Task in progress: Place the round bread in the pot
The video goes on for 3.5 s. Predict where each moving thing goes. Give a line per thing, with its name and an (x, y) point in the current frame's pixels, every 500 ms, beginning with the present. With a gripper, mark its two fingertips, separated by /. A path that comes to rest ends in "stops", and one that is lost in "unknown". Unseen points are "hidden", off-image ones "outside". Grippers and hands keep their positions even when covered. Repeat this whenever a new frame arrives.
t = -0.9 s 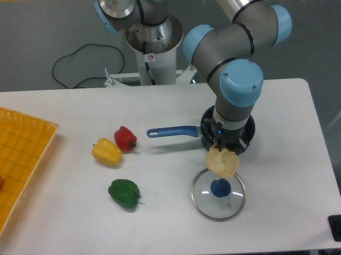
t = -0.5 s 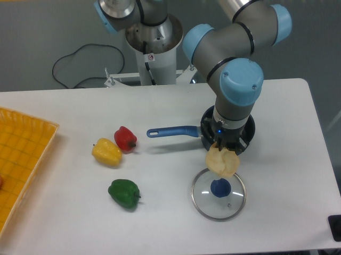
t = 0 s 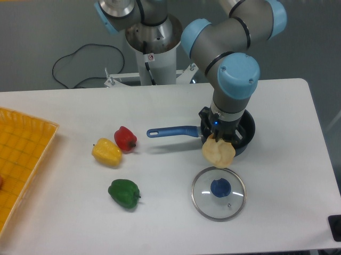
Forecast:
round bread: (218, 151) (218, 138) (219, 129) (220, 125) (221, 121) (224, 131) (227, 140) (227, 140)
gripper: (219, 135)/(218, 134) (215, 123)/(214, 122) (225, 111)/(224, 110) (230, 108)/(228, 107) (235, 111)/(223, 101) (238, 114)/(224, 102) (251, 121)/(229, 104) (259, 130)/(234, 112)

